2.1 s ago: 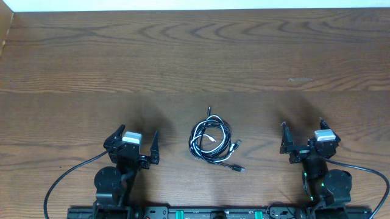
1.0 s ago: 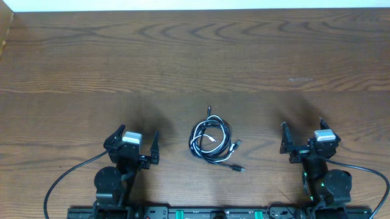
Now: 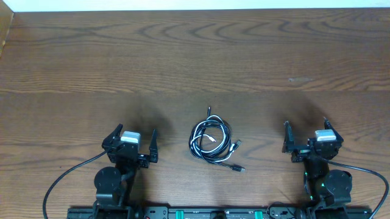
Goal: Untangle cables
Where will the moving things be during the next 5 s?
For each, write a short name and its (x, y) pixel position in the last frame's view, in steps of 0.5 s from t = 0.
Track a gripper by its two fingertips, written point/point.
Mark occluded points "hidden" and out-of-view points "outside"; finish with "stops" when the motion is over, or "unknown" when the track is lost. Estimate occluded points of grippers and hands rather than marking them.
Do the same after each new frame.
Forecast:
robot's left gripper: (123, 125)/(154, 131) (129, 116)/(161, 125) (148, 63)/(176, 76) (155, 82)/(181, 90) (143, 97)/(171, 100) (146, 97)/(173, 101) (146, 97)/(173, 101) (146, 97)/(173, 101) (146, 97)/(173, 101) (145, 88)/(173, 93) (145, 88)/(173, 93)
robot's right gripper: (288, 124)/(323, 121) (285, 121)/(320, 115) (279, 98)/(312, 88) (265, 95)/(294, 87) (236, 122)/(262, 116) (224, 125)/(240, 117) (222, 130)/(237, 122) (219, 128)/(233, 121) (220, 128)/(232, 121) (225, 128)/(228, 126) (225, 125)/(225, 125)

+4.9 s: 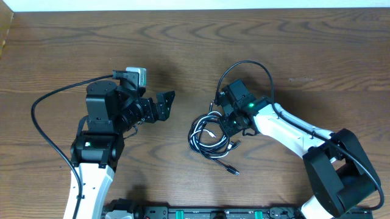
white cable: (211, 135) (210, 133) (208, 128) (229, 92) (231, 97) (239, 101) (242, 102) (241, 103) (212, 77) (196, 83) (190, 94)
black cable with large plug: (211, 139) (211, 137) (208, 132) (227, 94) (230, 97) (235, 101) (236, 102) (235, 101) (201, 80) (180, 81) (173, 87)
long black cable: (211, 136) (210, 134) (208, 129) (230, 93) (231, 95) (236, 98) (238, 99) (238, 99) (231, 79) (229, 80) (230, 89)
robot's left gripper: (145, 88)/(173, 93) (145, 88)/(173, 93) (144, 88)/(172, 92) (158, 90)/(175, 93) (189, 92)/(203, 98) (207, 88)/(230, 103) (211, 92)/(233, 107) (223, 95)/(224, 95) (189, 71)/(190, 72) (149, 68)/(150, 69) (148, 68)/(149, 68)
robot's right gripper: (225, 126)/(225, 126) (223, 122)/(223, 122) (222, 116)/(222, 116) (217, 76)/(217, 76) (224, 74)/(224, 74) (246, 61)/(246, 61) (247, 61)/(247, 61) (248, 63)/(248, 63) (297, 60)/(297, 60) (329, 63)/(329, 63) (363, 74)/(363, 74)

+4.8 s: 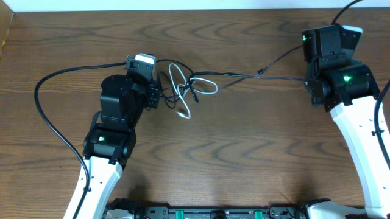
white cable: (189, 90) (191, 100) (194, 110) (195, 113) (195, 114) (196, 114) (199, 104) (202, 91) (224, 57) (293, 47) (376, 61)
black cable with large plug: (169, 84) (179, 91) (188, 99) (193, 101) (196, 102) (196, 102) (196, 98) (196, 92) stops
long black cable: (229, 82) (231, 99) (234, 115) (236, 120) (237, 121) (238, 122) (238, 120) stops
robot's left gripper: (149, 68)/(150, 69) (148, 68)/(149, 68) (146, 67)/(155, 70) (147, 67)/(157, 70) (147, 69)/(157, 72) (147, 69)/(157, 72) (147, 69)/(157, 73) (147, 71)/(157, 75) (152, 75)/(162, 78) stops
robot's right gripper: (345, 67)/(345, 67) (330, 59)/(330, 59) (251, 95)/(277, 80) (218, 116)/(237, 98) (202, 121)/(218, 102) (202, 115)/(207, 110) (209, 117)/(209, 117) (213, 69)/(213, 69) (240, 20)/(240, 20) outside outside

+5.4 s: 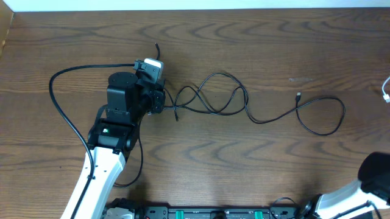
black cable with large plug: (199, 92) (199, 92) (199, 92) (199, 92) (199, 92) (199, 92) (199, 92) (206, 90) (231, 93) (246, 100) (248, 106)
long black cable: (238, 118) (238, 118) (238, 118) (238, 118) (238, 118) (238, 118) (236, 113) (235, 93) (264, 86) (277, 89) (265, 91)
robot's left gripper: (154, 76)/(163, 79) (155, 76)/(162, 79) (150, 74)/(168, 81) (150, 74)/(168, 81) (151, 79)/(168, 85) (151, 79)/(169, 86) (151, 79)/(169, 86) (151, 79)/(169, 86) (151, 79)/(169, 86) (161, 81)/(174, 86) (196, 98)/(204, 106)
robot's right gripper: outside outside outside (313, 35)/(347, 32) (253, 83)/(280, 70) (239, 118)/(260, 106) (247, 106)/(247, 106) (278, 20)/(278, 20) outside outside outside

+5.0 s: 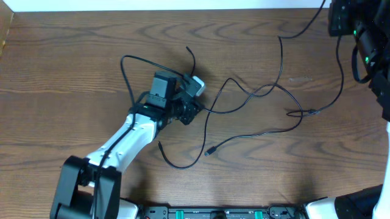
black cable with large plug: (248, 106) (248, 106) (248, 106) (248, 106) (253, 106) (257, 108) stops
long black cable: (265, 91) (268, 94) (280, 94) (292, 94) (310, 102) (308, 104) (309, 104) (311, 102) stops
robot's left gripper: (196, 98)/(204, 106) (205, 108)/(213, 117) (214, 110)/(225, 125) stops
robot's right gripper: outside outside outside outside outside outside outside outside (354, 59)/(369, 87) (331, 76)/(333, 101) (341, 90)/(344, 114)

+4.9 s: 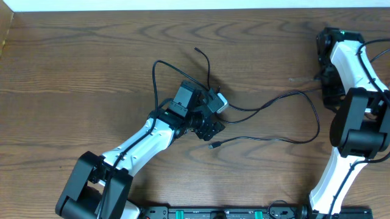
long black cable: (311, 100) (313, 101) (314, 88) (330, 89) (357, 106) (367, 113) (376, 124) (376, 137) (373, 142) stops
robot's left gripper: (213, 111)/(224, 127) (213, 111)/(224, 127) (213, 111)/(224, 127) (213, 111)/(224, 127) (213, 111)/(224, 127) (213, 111)/(224, 127) (212, 111)/(224, 127) (213, 112)/(224, 127) (212, 112)/(224, 127) (212, 112)/(224, 127) (200, 98)/(214, 109)
robot's right gripper: (337, 88)/(340, 113) (348, 101)/(348, 102) (347, 69)/(347, 69) outside outside outside outside outside outside outside (339, 59)/(368, 72)

